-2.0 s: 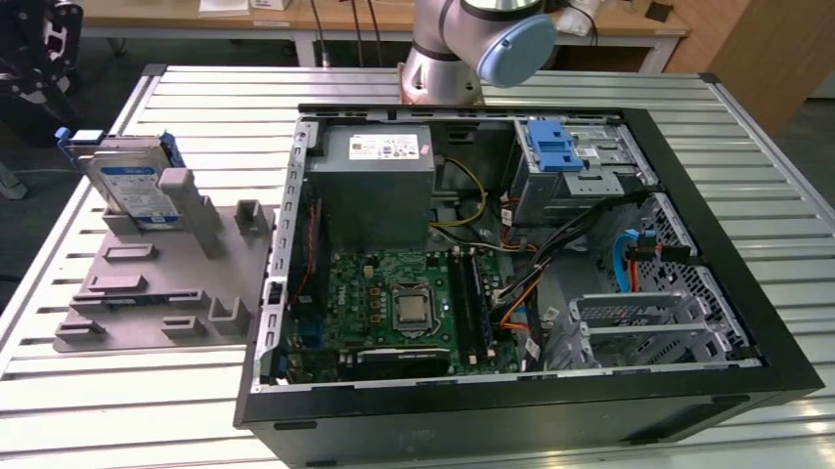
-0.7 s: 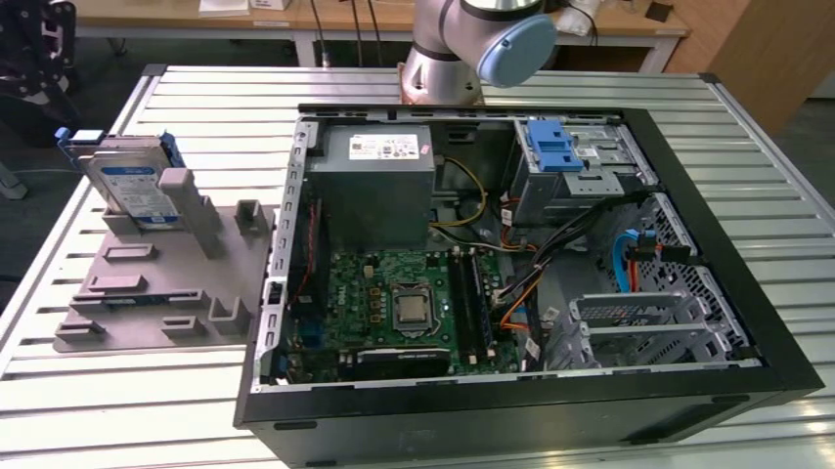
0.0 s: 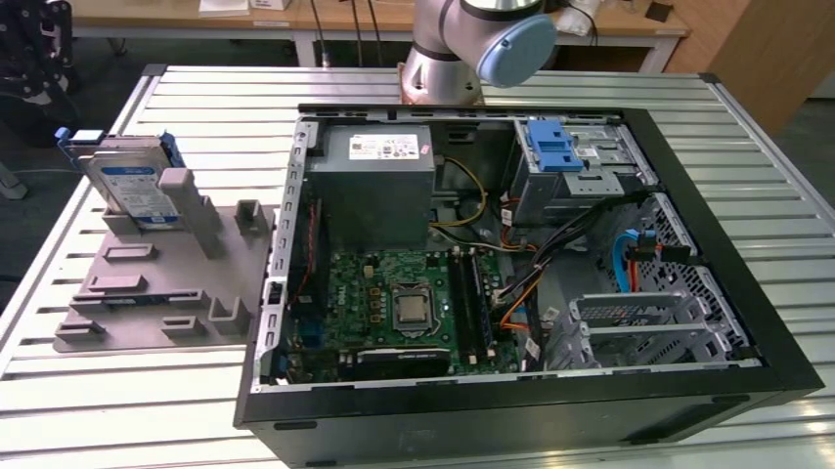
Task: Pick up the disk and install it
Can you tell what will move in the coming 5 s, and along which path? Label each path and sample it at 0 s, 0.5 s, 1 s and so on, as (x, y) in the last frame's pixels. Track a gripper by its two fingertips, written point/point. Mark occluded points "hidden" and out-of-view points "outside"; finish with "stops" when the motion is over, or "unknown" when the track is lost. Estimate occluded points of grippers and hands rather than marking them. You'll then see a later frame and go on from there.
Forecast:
gripper: (69, 117)/(69, 117) (70, 116)/(70, 116) (71, 117)/(70, 117) (71, 118)/(71, 118) (71, 118)/(71, 119) (71, 118)/(71, 119) (74, 117)/(70, 122) (85, 113)/(69, 132) (90, 113)/(70, 139) (96, 114)/(73, 146) (98, 120)/(75, 152)

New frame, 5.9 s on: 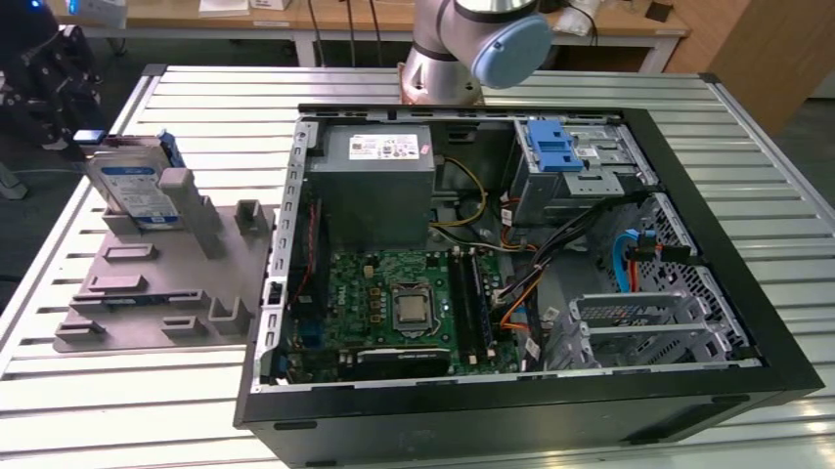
gripper: (102, 127)/(80, 159) (106, 133)/(84, 165) (106, 139)/(88, 165) (107, 142)/(91, 166) (109, 145)/(93, 169) (111, 149)/(96, 173) (112, 150)/(97, 174) stops

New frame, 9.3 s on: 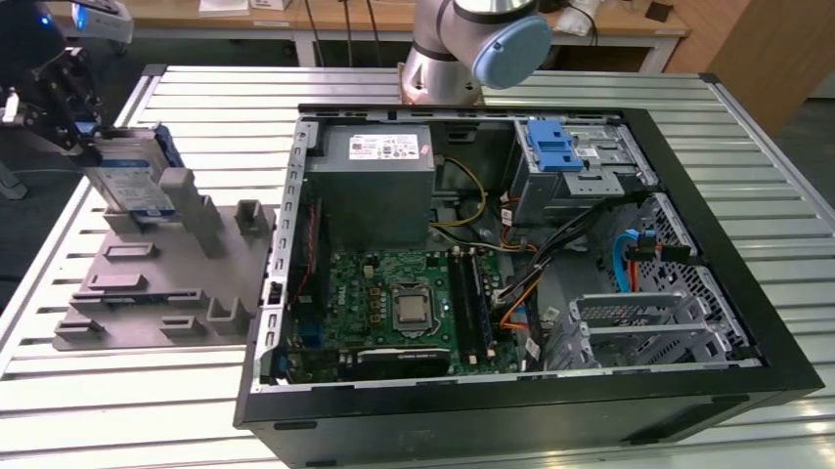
hard disk in blue caddy: (129, 173) (127, 169) (125, 165) (123, 162) (121, 160) (120, 157) (120, 157) (119, 156) stops
gripper: (103, 148)/(94, 164) (100, 143)/(90, 159) (97, 140)/(87, 156) (95, 136)/(85, 152) (93, 134)/(83, 150) (91, 131)/(81, 147) (91, 130)/(80, 146) (91, 130)/(80, 146) (90, 130)/(80, 146) (88, 126)/(77, 142) (84, 121)/(74, 137)

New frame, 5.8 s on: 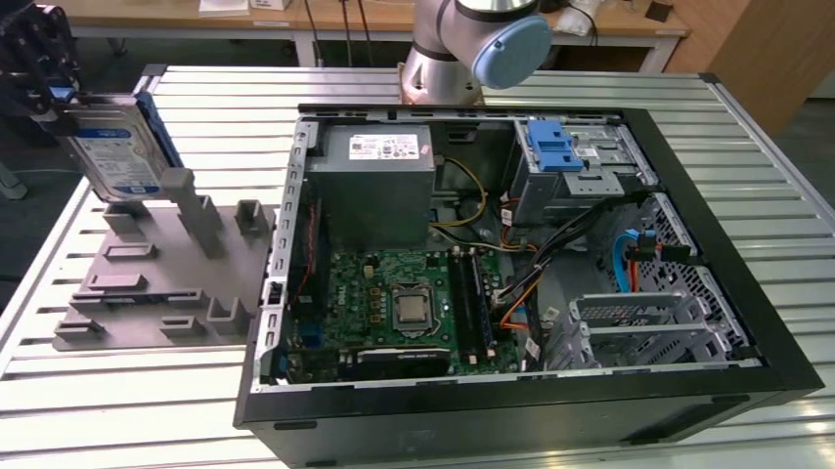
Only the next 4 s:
gripper: (82, 118)/(71, 133) (81, 116)/(70, 132) (80, 114)/(69, 130) (79, 112)/(67, 128) (78, 111)/(66, 126) (77, 109)/(65, 125) (76, 108)/(64, 124) stops

